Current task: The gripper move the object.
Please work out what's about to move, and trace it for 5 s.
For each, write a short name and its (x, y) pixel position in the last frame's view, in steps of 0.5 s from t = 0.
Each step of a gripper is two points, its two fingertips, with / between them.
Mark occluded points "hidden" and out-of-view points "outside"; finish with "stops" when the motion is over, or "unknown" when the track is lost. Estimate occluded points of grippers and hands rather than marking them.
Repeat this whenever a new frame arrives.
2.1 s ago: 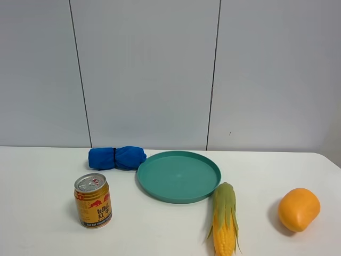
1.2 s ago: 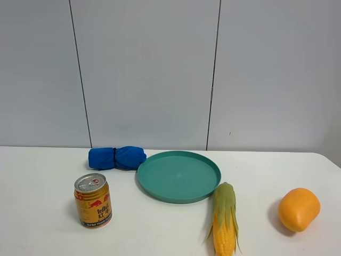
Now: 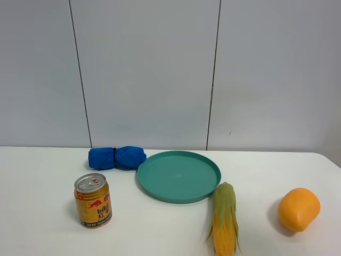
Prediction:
black robot gripper: outside outside outside outside outside (320, 158)/(340, 183) (306, 169)/(337, 196) (292, 181)/(334, 210) (280, 192)/(330, 222) (279, 197)/(322, 224) (280, 196)/(316, 216)

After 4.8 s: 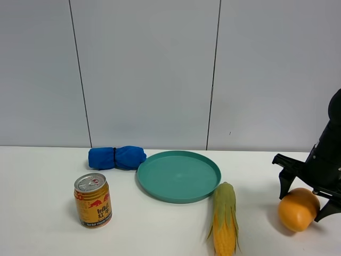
orange mango: (299, 209) (298, 196) (296, 145) (248, 117) (201, 125) (172, 154) (179, 171) (182, 171) (179, 170) stops
black robot gripper: (281, 199)/(316, 221) (279, 187)/(317, 203) (274, 139)/(313, 143) (230, 117)/(262, 113) (185, 126)/(212, 118) (157, 155)/(180, 145) (163, 174)/(185, 160) (165, 172)/(188, 157) (162, 158)/(191, 144) (172, 125)/(206, 113) (190, 89)/(227, 79)

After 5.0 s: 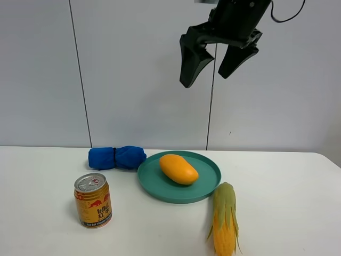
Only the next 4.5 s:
black robot gripper: (186, 87)/(224, 77) (226, 117)/(264, 101) outside outside outside outside outside outside outside outside

